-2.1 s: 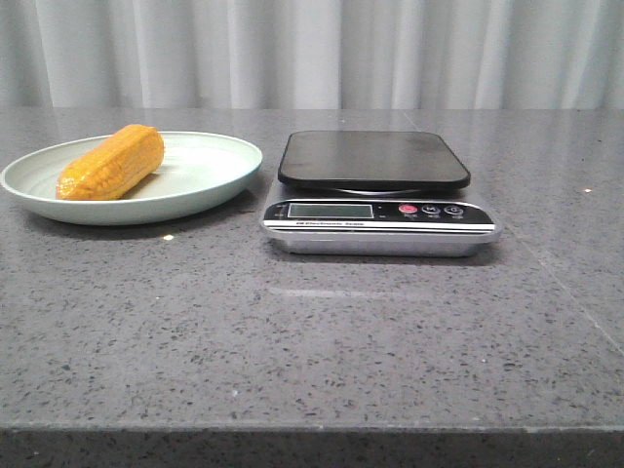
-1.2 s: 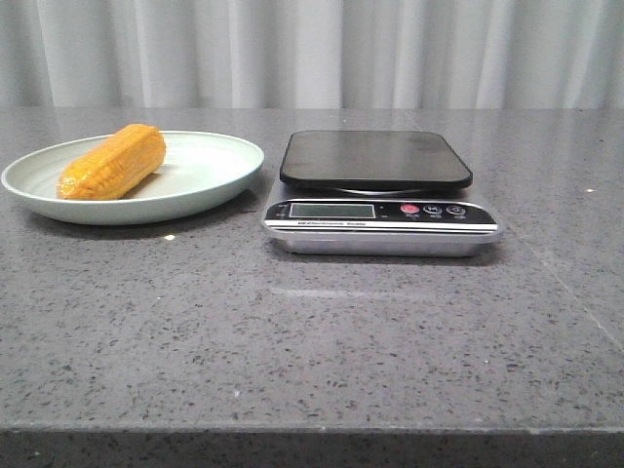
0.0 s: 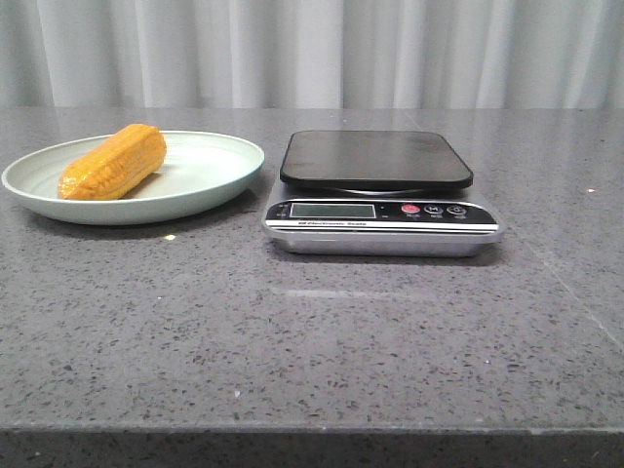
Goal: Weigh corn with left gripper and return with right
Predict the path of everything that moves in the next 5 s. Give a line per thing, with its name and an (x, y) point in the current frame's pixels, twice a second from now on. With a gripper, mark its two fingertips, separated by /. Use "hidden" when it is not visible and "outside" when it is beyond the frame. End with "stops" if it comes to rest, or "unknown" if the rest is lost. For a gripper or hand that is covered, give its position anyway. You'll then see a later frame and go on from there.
orange corn cob: (112, 162) (112, 162) (112, 162) (105, 162) (179, 108) (293, 86) (377, 111) (373, 114) (389, 129) stops
left gripper: outside outside (0, 53)/(86, 60) (51, 150)/(138, 159) (142, 108)/(215, 126) (259, 96)/(328, 104) (349, 135)/(416, 128) (341, 139)/(415, 129) (339, 133)/(430, 114) (358, 58)/(451, 32) outside

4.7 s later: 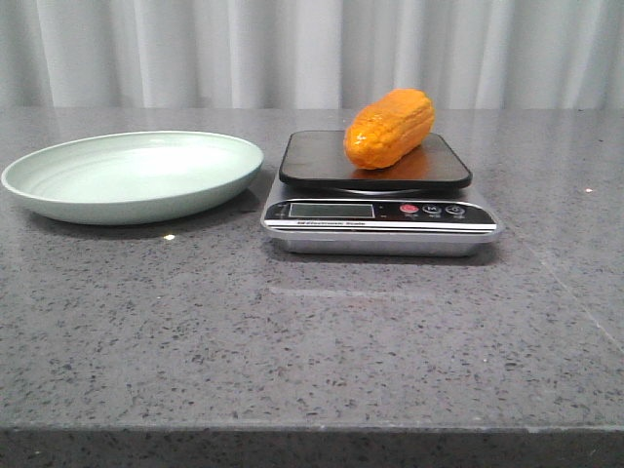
right gripper: outside outside outside outside outside outside outside outside (388, 43)/(483, 56) (359, 49)/(450, 62) (345, 103)/(429, 110)

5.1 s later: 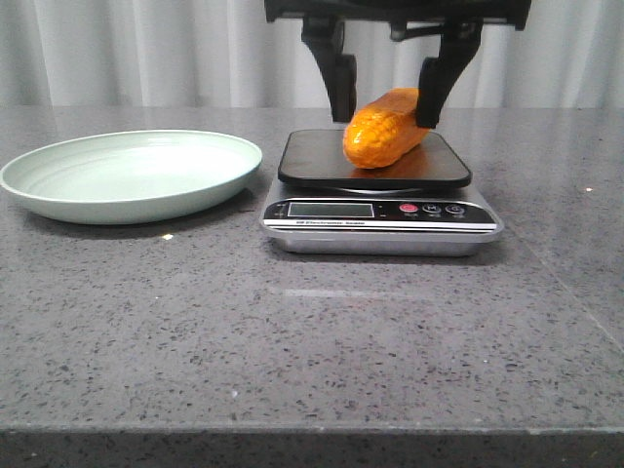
orange corn cob: (389, 129) (366, 122) (310, 124) (229, 143) (149, 163) stops
right gripper: (343, 121)/(426, 127) (329, 139)/(406, 142) (274, 130)/(349, 134) (189, 125)/(278, 136) (105, 120)/(207, 138) outside outside outside outside outside outside

